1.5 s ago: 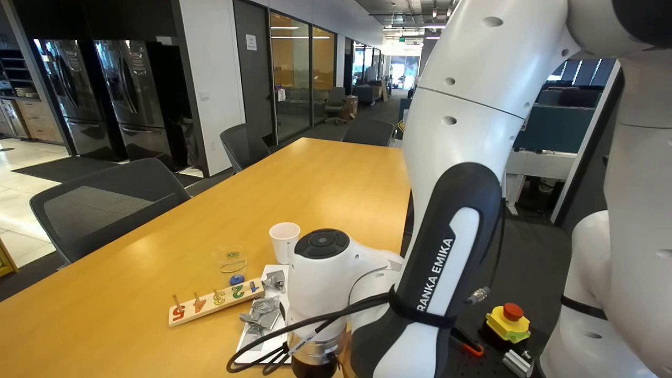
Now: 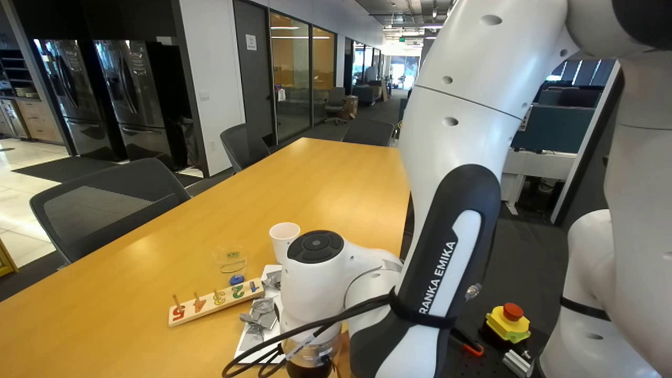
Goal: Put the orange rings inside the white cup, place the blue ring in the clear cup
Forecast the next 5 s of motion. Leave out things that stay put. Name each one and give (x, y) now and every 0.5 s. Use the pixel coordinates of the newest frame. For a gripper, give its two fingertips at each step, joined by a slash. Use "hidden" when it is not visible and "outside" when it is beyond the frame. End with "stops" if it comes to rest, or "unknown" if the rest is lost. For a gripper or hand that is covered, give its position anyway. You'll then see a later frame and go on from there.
orange ring: hidden hidden hidden (286, 242) (289, 229) (286, 226) hidden hidden hidden hidden hidden
gripper: outside outside (296, 301)/(285, 317) (289, 234)/(277, 244) (295, 225)/(283, 233) (290, 220)/(279, 227) (293, 221)/(273, 232) (308, 208)/(284, 224) (348, 183)/(324, 201) (388, 205)/(365, 223) (405, 216)/(381, 232)

